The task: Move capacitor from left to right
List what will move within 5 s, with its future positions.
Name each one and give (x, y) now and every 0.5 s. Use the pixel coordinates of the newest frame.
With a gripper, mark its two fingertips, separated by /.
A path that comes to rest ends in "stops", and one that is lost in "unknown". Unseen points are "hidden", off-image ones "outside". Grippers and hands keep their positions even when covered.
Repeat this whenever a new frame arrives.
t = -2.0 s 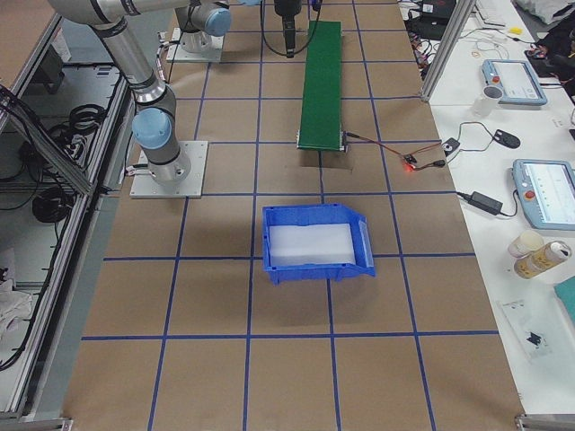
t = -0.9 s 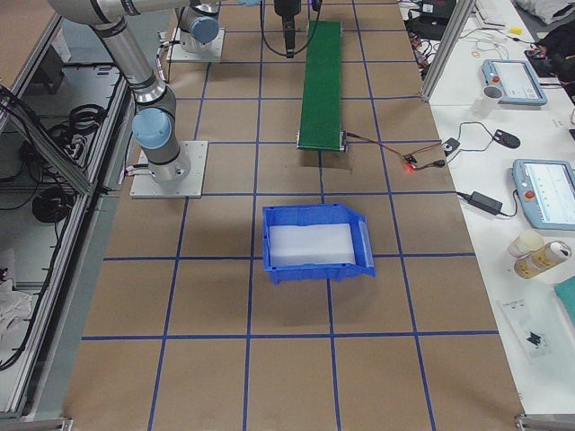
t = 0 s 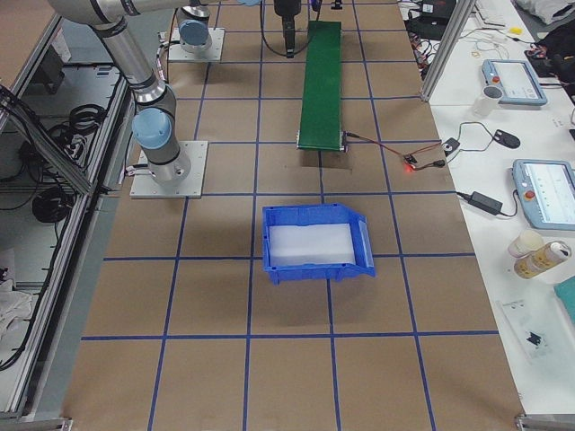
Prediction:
small dark capacitor: (336, 7) (330, 20) (327, 25) (326, 29) (325, 33) (324, 39) (324, 46) hidden hidden hidden hidden
robot's left gripper: (337, 9)/(337, 13) (330, 21)/(330, 25) (326, 27)/(326, 31) (326, 28)/(326, 32) (326, 25)/(327, 31) (317, 11)/(318, 22) outside stops
robot's right gripper: (289, 42)/(291, 58) (289, 42)/(291, 58) (290, 43)/(291, 59) (290, 43)/(291, 58) (289, 43)/(291, 58) (289, 43)/(291, 59) (296, 56)/(298, 72) (307, 74)/(309, 90) (311, 80)/(312, 98) (313, 88)/(315, 108) (320, 97)/(320, 118)

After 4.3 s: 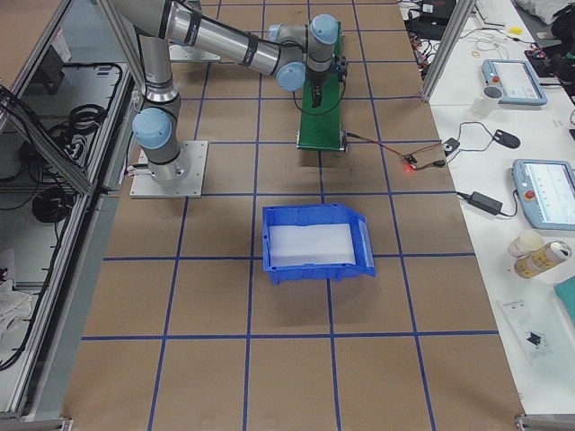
small dark capacitor: hidden hidden hidden hidden hidden hidden hidden (321, 106) (327, 104) (336, 135) (337, 194)
robot's right gripper: (312, 87)/(314, 106) (318, 95)/(318, 115) (322, 99)/(321, 119) (323, 99)/(322, 119) (324, 95)/(323, 115) (326, 88)/(325, 108) (321, 91)/(321, 107) (315, 104)/(316, 112) (323, 104)/(324, 110) (332, 124)/(334, 131) (326, 190)/(332, 198)

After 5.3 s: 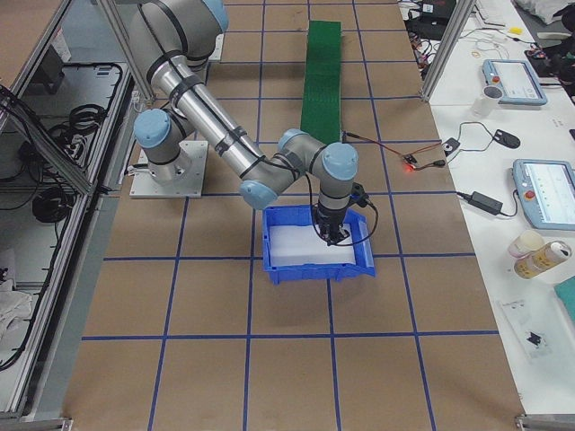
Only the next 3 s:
small dark capacitor: (334, 239) (322, 247) (310, 256) (301, 262) stops
robot's right gripper: (324, 230)/(331, 238) (319, 233)/(332, 247) (318, 169)/(336, 189) (308, 90)/(322, 108) (300, 57)/(309, 75) stops

